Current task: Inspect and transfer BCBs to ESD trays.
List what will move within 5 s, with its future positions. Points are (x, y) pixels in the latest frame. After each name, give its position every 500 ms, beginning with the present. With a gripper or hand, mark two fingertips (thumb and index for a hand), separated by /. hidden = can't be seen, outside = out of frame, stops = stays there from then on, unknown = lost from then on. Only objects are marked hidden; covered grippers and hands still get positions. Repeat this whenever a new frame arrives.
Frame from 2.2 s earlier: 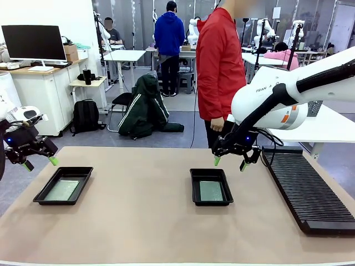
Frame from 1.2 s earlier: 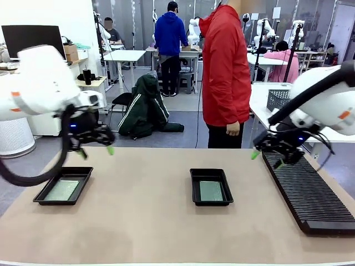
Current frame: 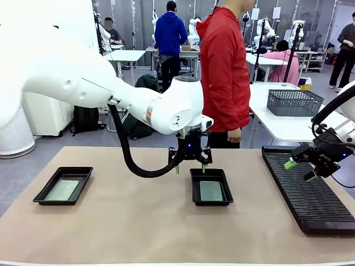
hand of person in red jacket: (241, 139)/(238, 142) (240, 137)/(237, 141) (239, 135)/(236, 139) (242, 131)/(240, 135) (243, 129)/(240, 133) (243, 127)/(240, 131) (242, 126)/(239, 130) (243, 125)/(241, 131) (243, 128)/(241, 138) (239, 134)/(235, 140) (236, 140)/(233, 146)
robot's left gripper: (203, 171)/(179, 172) (203, 181)/(180, 181) (203, 183)/(180, 183) (203, 183)/(180, 184) (202, 183)/(181, 184) (200, 186)/(187, 186) (196, 186)/(192, 186) stops

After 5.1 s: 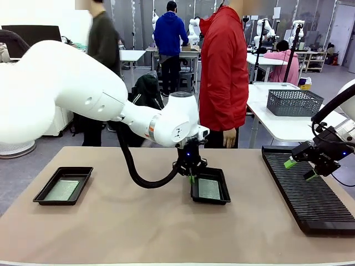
black tray with green circuit board: (210, 186) (193, 179) (165, 177) (138, 177) (118, 180) (115, 182) (111, 185) (109, 187) stops
hand of person in red jacket: (236, 141)/(232, 147) (243, 137)/(240, 141) (244, 132)/(241, 136) (243, 127)/(240, 131) (243, 125)/(241, 129) (242, 125)/(239, 129) (241, 126)/(238, 130) (241, 127)/(238, 131) (244, 128)/(240, 133) (245, 130)/(240, 134) (244, 133)/(240, 137)
robot's left gripper: (193, 181)/(192, 181) (178, 175)/(177, 175) (156, 175)/(155, 175) (124, 175)/(123, 175) (107, 177)/(106, 178) (99, 180)/(99, 181) (96, 182)/(95, 183) (95, 184)/(95, 185) (96, 184)/(94, 185) (101, 182)/(90, 185) (105, 174)/(84, 178)

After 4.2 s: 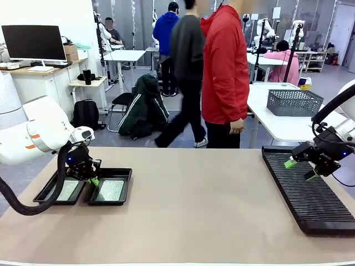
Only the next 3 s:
hand of person in red jacket: (245, 129)/(240, 133) (244, 131)/(240, 135) (243, 134)/(240, 138) stops
robot's left gripper: (98, 184)/(93, 185) (103, 180)/(88, 183) (105, 169)/(84, 172) (99, 157)/(73, 156) (97, 153)/(71, 152) stops

